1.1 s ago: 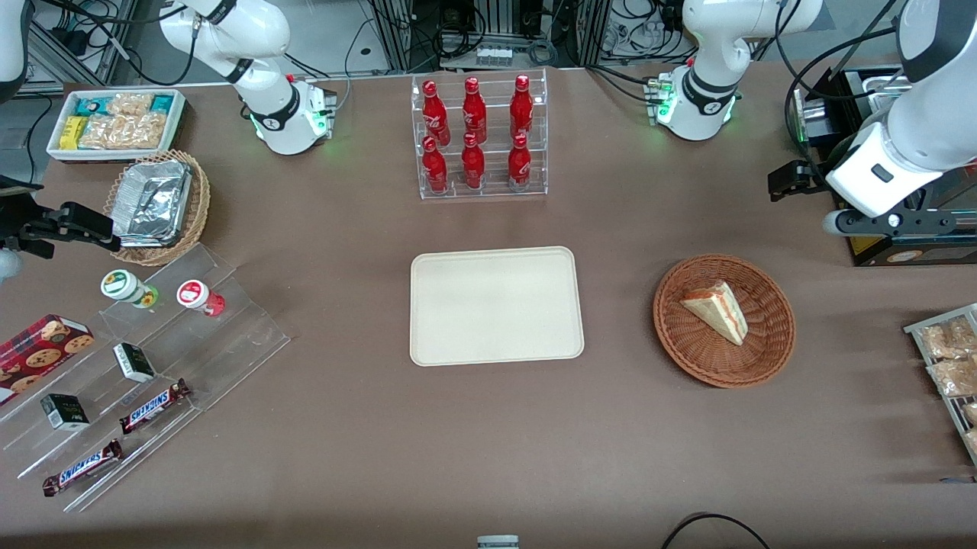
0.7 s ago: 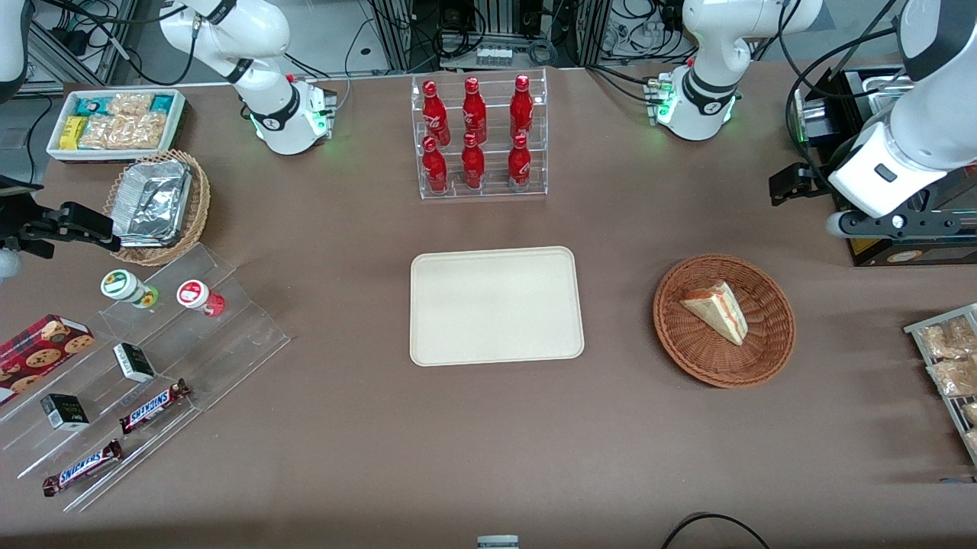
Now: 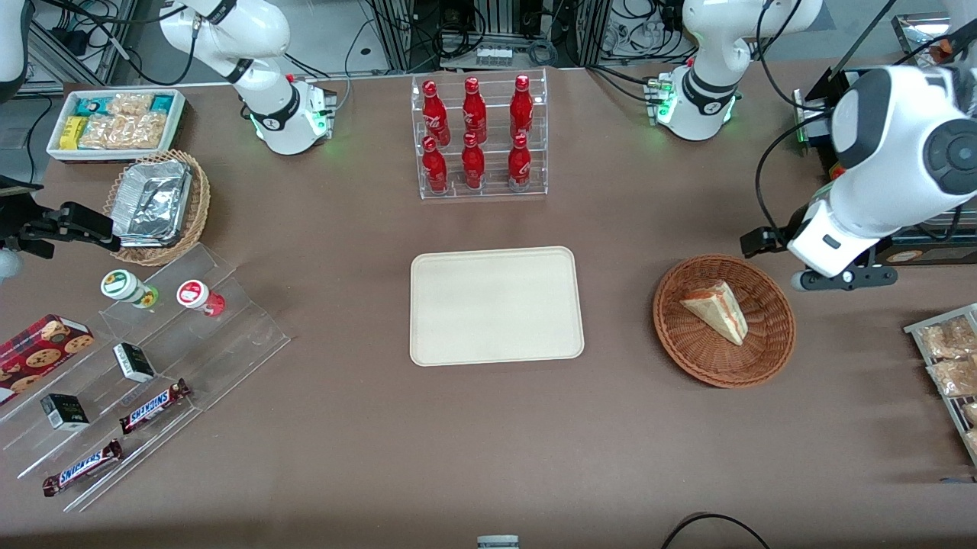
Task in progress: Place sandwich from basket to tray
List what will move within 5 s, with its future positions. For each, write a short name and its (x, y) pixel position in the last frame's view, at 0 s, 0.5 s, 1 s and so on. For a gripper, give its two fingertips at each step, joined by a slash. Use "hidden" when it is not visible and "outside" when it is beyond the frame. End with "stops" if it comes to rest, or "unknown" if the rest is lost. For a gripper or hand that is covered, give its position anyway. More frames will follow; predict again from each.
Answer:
triangular sandwich: (718, 311) (718, 311) (718, 311) (718, 311) (718, 311) (719, 311) (720, 310) (705, 308) (662, 306) (601, 304) (545, 302)
gripper: (748, 253)/(800, 249) (730, 279)/(774, 267) (721, 302)/(756, 277) (713, 309)/(741, 281) (709, 311)/(735, 282) (704, 314)/(727, 286) (711, 305)/(719, 295) (714, 295)/(719, 290) (664, 287)/(670, 284) (591, 282)/(598, 280) (534, 282)/(541, 281)

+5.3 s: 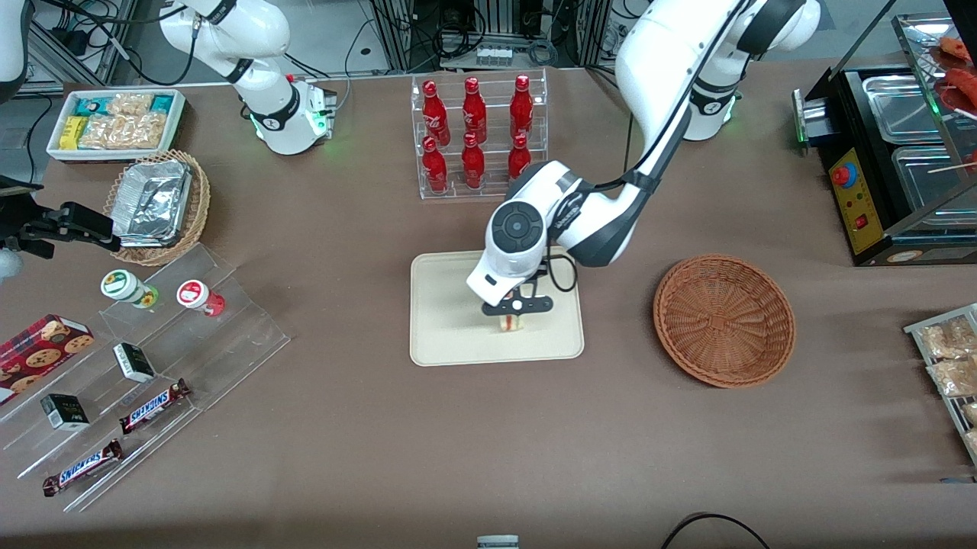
triangular sandwich: (510, 300) (496, 300) stops
gripper: (508, 280)/(515, 280) (486, 280)/(493, 279) (487, 283)/(494, 283) (491, 286)/(498, 285) (490, 284)/(497, 283) (480, 285)/(509, 282) (475, 285)/(516, 280) (493, 286)/(540, 283) (574, 293)/(626, 293) (621, 298)/(673, 298) (671, 278)/(725, 280)

